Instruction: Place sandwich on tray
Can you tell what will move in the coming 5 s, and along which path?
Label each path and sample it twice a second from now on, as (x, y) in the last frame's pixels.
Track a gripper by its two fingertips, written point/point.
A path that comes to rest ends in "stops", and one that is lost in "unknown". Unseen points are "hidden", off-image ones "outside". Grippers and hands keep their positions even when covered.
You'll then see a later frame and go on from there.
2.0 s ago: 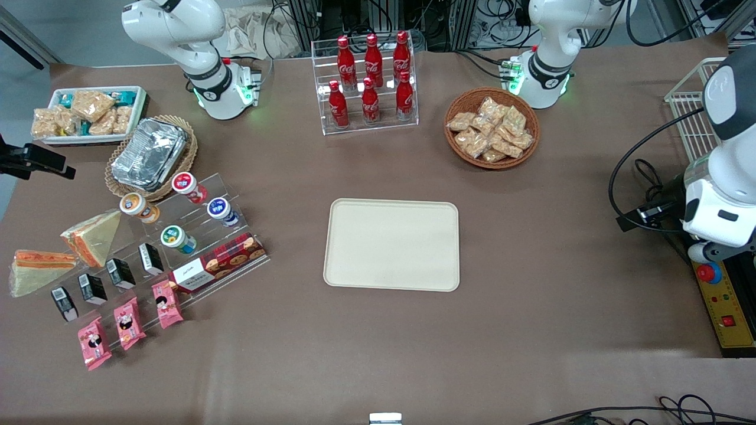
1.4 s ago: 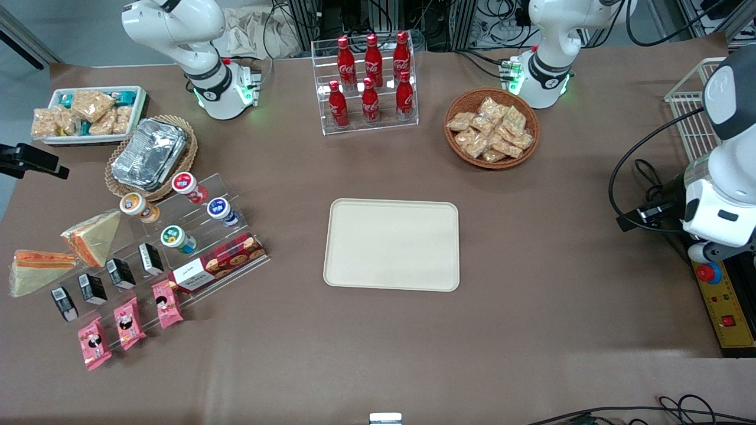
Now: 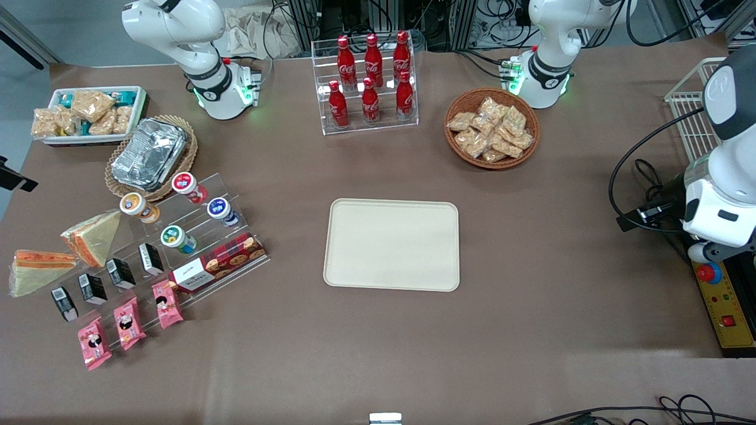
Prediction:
gripper: (6, 164)/(34, 187) outside/(10, 201) outside outside outside outside (2, 246)/(1, 278) (10, 252)/(10, 284) (19, 254)/(19, 285) (25, 260)/(26, 288) (29, 266)/(30, 283)

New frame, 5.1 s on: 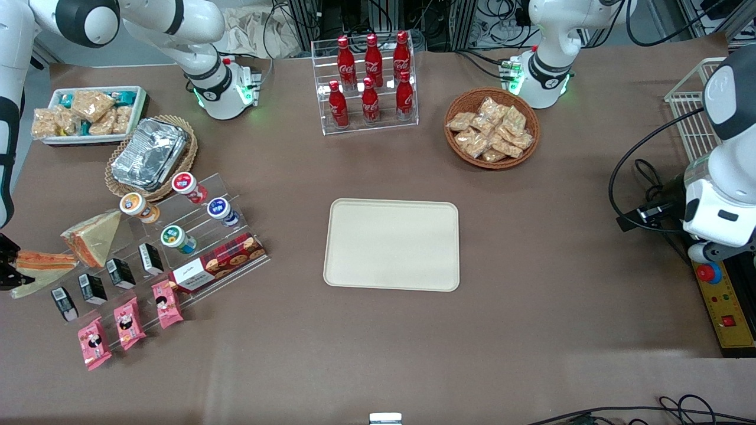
wrapped triangular sandwich: (38, 270) (27, 262) (24, 251) (65, 246) (138, 250) (205, 255) (268, 251) (336, 240) (368, 248) (382, 254) (382, 260)
gripper: (30, 267)/(30, 282) (21, 264)/(23, 273) (6, 248)/(15, 254) (50, 247)/(62, 250) (126, 243)/(140, 242) (185, 241)/(197, 235) (255, 243)/(263, 235) (328, 229)/(332, 222) (363, 244)/(365, 237) (378, 254)/(379, 248) (371, 274)/(373, 268)

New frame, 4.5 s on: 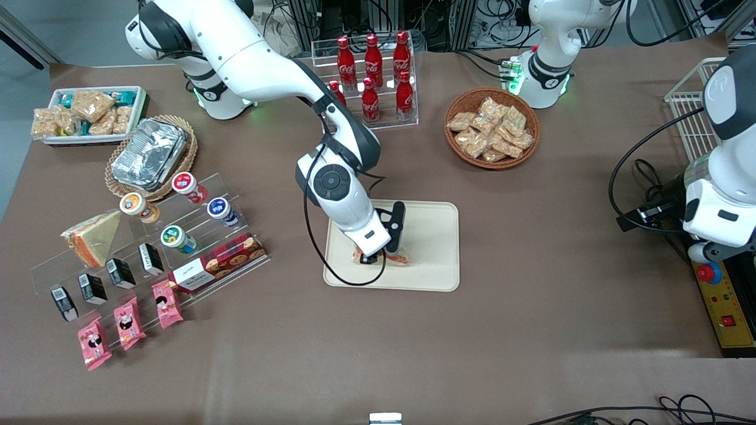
wrapped triangular sandwich: (382, 254) (382, 260) (382, 267) (381, 273) stops
gripper: (378, 254)/(379, 247) (371, 274)/(373, 268) (378, 273)/(380, 267) (380, 278)/(384, 263) (377, 287)/(386, 257) (353, 281)/(366, 247) (257, 284)/(278, 249) (135, 256)/(171, 233) (42, 223)/(89, 215) (38, 184)/(83, 181) (36, 188)/(81, 186)

